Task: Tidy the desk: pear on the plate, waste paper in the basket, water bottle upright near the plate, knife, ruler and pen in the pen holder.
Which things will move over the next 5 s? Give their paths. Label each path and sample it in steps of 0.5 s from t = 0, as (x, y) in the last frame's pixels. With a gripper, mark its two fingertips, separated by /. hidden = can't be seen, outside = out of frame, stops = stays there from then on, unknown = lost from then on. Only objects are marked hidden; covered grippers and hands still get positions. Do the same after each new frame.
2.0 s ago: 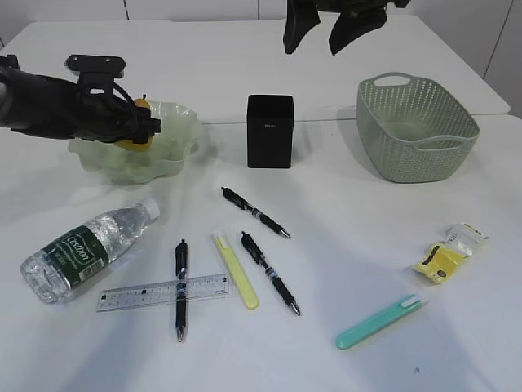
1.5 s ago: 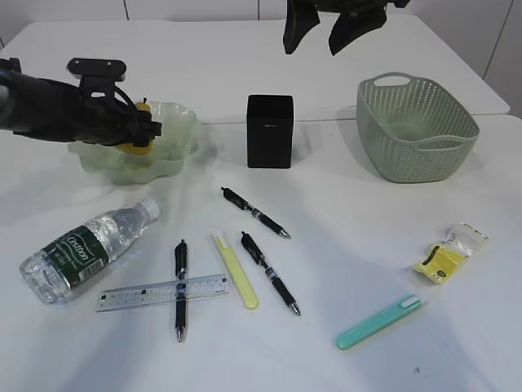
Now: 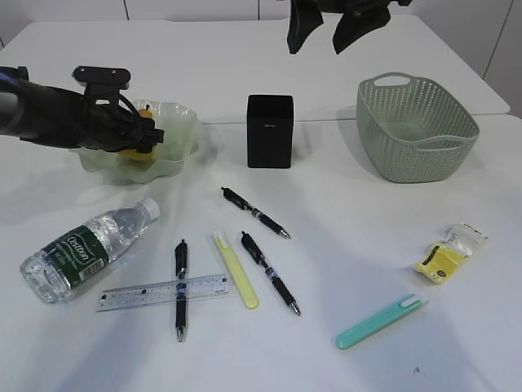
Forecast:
yellow pear: (140, 138) (141, 133) (142, 128) (144, 128) (149, 143) stops
robot's left gripper: (126, 132)/(156, 134) (128, 133)/(158, 134) (129, 125)/(161, 125) (130, 120)/(163, 120) (131, 120)/(167, 121) (139, 109)/(172, 108) (144, 82)/(176, 74) (170, 67)/(189, 40) (165, 74)/(173, 45) (159, 111)/(171, 91) (115, 112)/(132, 104)
robot's right gripper: (293, 47)/(333, 47) (293, 47)/(333, 47) (293, 47)/(333, 47) (293, 47)/(333, 48) (293, 47)/(333, 48) (293, 47)/(333, 48) (293, 47)/(333, 48) (293, 47)/(333, 48) (289, 47)/(329, 49) (288, 47)/(328, 49) (291, 31)/(332, 34)

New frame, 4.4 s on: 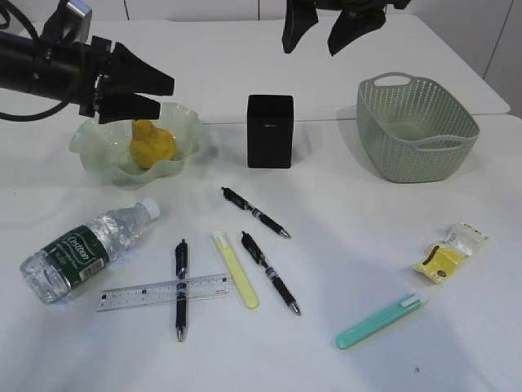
robot's left gripper: (164, 108)/(174, 87) (120, 111)/(136, 103) (56, 89)/(81, 85) outside outside outside outside outside outside outside outside
robot's right gripper: (288, 47)/(328, 49) (290, 36)/(331, 39) outside outside/(371, 3) (381, 19)/(433, 22) (453, 109)/(506, 97) (462, 142)/(514, 126) (472, 139)/outside (484, 136)/outside (474, 187)/(514, 159) (451, 193)/(488, 166)

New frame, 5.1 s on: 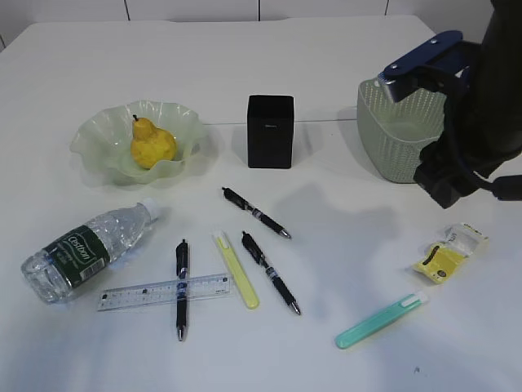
robot's right gripper: (442, 199)/(477, 171) (447, 203)/(480, 184) (444, 239)/(469, 217) (440, 248)/(461, 225) (442, 255)/(463, 232) (442, 261)/(462, 238) (438, 259)/(458, 236) (434, 266)/(455, 245) (435, 267)/(455, 245) (435, 268)/(455, 246) (444, 262)/(448, 257)

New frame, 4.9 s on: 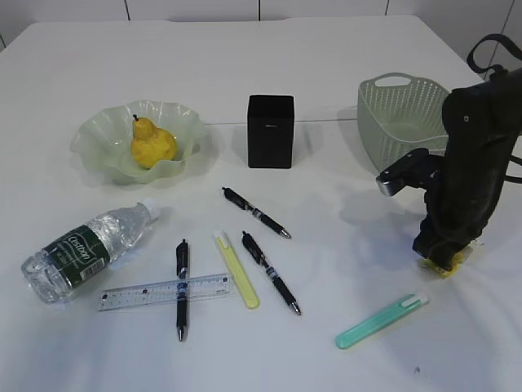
yellow and white waste wrapper: (450, 256) (439, 237) (396, 147) (406, 75) (422, 105) (432, 122) (419, 140) hidden hidden hidden hidden
robot's right gripper: (439, 263)/(450, 252) (442, 234)/(443, 234) (403, 143)/(404, 142) (416, 62)/(417, 61) (427, 95)/(428, 95) (436, 113)/(437, 113) (410, 115)/(436, 114) (409, 109)/(443, 109) (425, 40)/(464, 43) (451, 12)/(494, 16) outside

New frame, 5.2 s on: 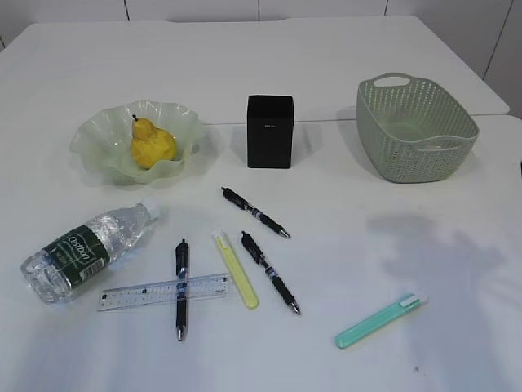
robot's left gripper: outside outside outside/(17, 151) (50, 153)/(82, 173) (72, 184)/(101, 202) (75, 185)/(104, 201) (79, 187)/(109, 206) (93, 196)/(121, 216) (103, 214)/(128, 235) (103, 228)/(127, 249) (100, 233)/(119, 251)

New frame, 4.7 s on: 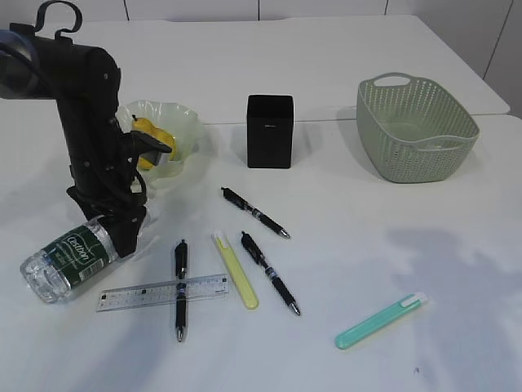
clear water bottle with green label: (89, 251) (86, 249) (82, 240) (74, 209) (63, 177) (55, 165) (46, 151) (38, 135) (34, 123) (67, 155) (75, 178)
robot's left gripper: (102, 229)/(126, 249) (102, 234)/(117, 248) (103, 234)/(117, 248) (82, 192)/(101, 203) (87, 154)/(109, 161) (73, 129)/(98, 134) (31, 127)/(63, 132) (0, 85)/(36, 86) (15, 93)/(48, 92) (63, 138)/(91, 139) (71, 158)/(99, 160)

